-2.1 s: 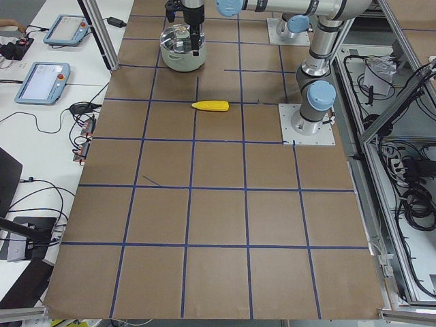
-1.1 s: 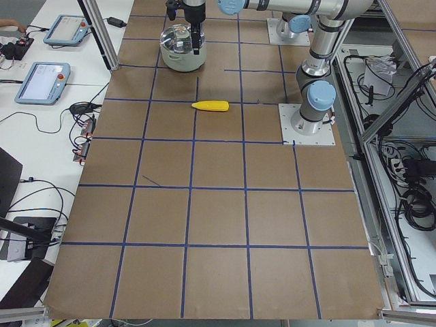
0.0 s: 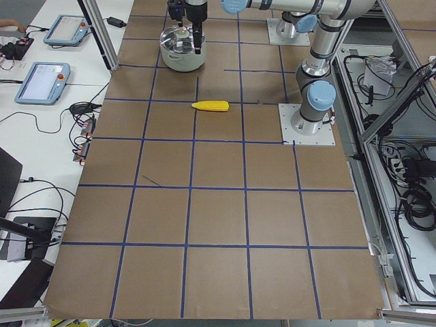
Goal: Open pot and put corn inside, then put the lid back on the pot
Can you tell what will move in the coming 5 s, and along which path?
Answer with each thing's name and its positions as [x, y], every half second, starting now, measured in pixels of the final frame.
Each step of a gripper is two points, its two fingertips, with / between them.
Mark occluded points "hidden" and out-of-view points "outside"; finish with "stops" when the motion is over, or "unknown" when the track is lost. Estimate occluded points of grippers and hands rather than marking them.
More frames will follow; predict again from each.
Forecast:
glass pot lid: [182, 38] [182, 38] [182, 38] [182, 38] [182, 36] [180, 20] [186, 7] [195, 0] [200, 0] [203, 0] [204, 0]
robot's left gripper: [198, 54]/[198, 40] [199, 58]/[199, 43] [202, 55]/[202, 41] [203, 52]/[203, 38] [201, 54]/[201, 40] [201, 59]/[201, 45] [205, 78]/[205, 64] [210, 99]/[211, 86] [214, 110]/[214, 97] [216, 113]/[217, 103] [215, 110]/[215, 105]
robot's right gripper: [182, 27]/[184, 17] [183, 33]/[185, 23] [181, 36]/[183, 26] [181, 36]/[183, 28] [182, 34]/[184, 28] [183, 21]/[184, 16] outside outside outside stops

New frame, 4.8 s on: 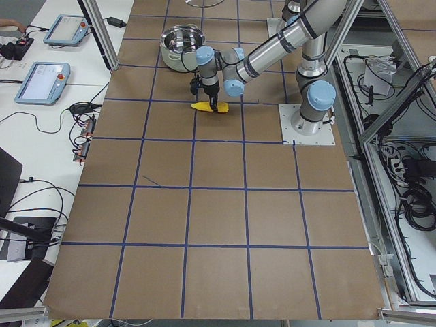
glass pot lid: [204, 0] [204, 0] [204, 0] hidden hidden hidden hidden hidden hidden hidden [183, 34]
yellow corn cob: [211, 107] [201, 91] [193, 70] [188, 41] [186, 42] [184, 44] [181, 46] stops
robot's left gripper: [216, 112]/[216, 106] [209, 102]/[209, 98] [196, 72]/[196, 68] [194, 46]/[194, 42] [187, 37]/[187, 34] [187, 42]/[187, 39] [185, 48]/[185, 39] [180, 44]/[181, 31] [187, 53]/[188, 40] [204, 53]/[205, 39] [207, 48]/[208, 35]
robot's right gripper: outside outside outside outside outside outside outside outside [196, 5]/outside [187, 24]/[187, 19] [185, 30]/[185, 24]

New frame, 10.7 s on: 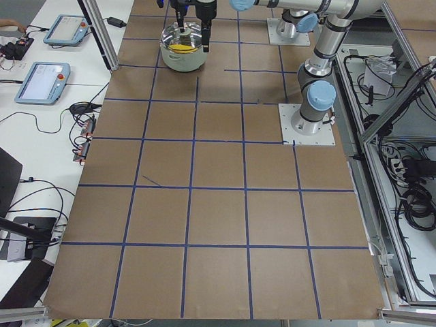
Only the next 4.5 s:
robot's right gripper: [184, 32]/[184, 27] [184, 33]/[184, 28] [184, 33]/[184, 28] [184, 33]/[183, 28] [183, 33]/[182, 27] [181, 30]/[180, 22] [177, 9]/outside outside outside outside

